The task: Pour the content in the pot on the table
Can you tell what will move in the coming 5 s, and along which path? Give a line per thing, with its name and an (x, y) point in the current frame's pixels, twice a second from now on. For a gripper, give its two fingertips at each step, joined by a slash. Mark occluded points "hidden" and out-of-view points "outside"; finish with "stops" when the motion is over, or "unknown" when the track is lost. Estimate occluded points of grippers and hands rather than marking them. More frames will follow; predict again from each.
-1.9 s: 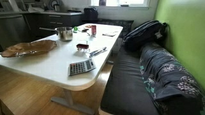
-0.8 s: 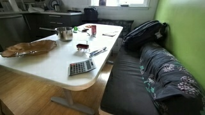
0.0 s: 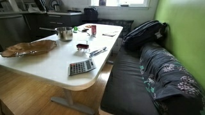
steel saucepan: (64, 34) (64, 34) (64, 34) (64, 34) (64, 34) (64, 34) (66, 32) (71, 29) (77, 26) (78, 25) (83, 23)
gripper: (48, 17)/(48, 12) (57, 26)/(55, 23) (61, 28)/(59, 26) (62, 29)/(61, 26) (64, 33)/(63, 29) (65, 37)/(64, 34) (66, 35)/(66, 34) (68, 30)/(68, 30) (80, 24)/(80, 24) (81, 22)/(81, 22) (88, 19)/(88, 19)

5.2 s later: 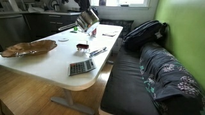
steel saucepan: (87, 21) (89, 23) (93, 24) (96, 22) (96, 23) (93, 23) (93, 22) (94, 20) (94, 18) (86, 19) (73, 19)
small dark round object: hidden hidden hidden hidden hidden (83, 32) (74, 39) (72, 39) stops
gripper: (92, 14)/(91, 15) (95, 13)/(94, 14) (98, 13)/(97, 14) (98, 11)/(98, 11) (97, 12)/(97, 13) (92, 13)/(92, 14) (91, 13)/(91, 14) (96, 9)/(96, 10) (97, 7)/(97, 7) (92, 10)/(92, 11) (80, 15)/(80, 15)

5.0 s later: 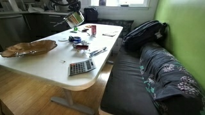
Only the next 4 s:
steel saucepan: (73, 19) (69, 23) (73, 27) (76, 27) (81, 27) (87, 27) (97, 29) (102, 33) (103, 36)
gripper: (80, 15)/(80, 15) (74, 17)/(74, 17) (82, 27)/(82, 27) (81, 27)/(81, 27) (90, 25)/(90, 25) (90, 28)/(90, 28) (98, 31)/(98, 31) (100, 35)/(100, 35) (100, 37)/(101, 37)

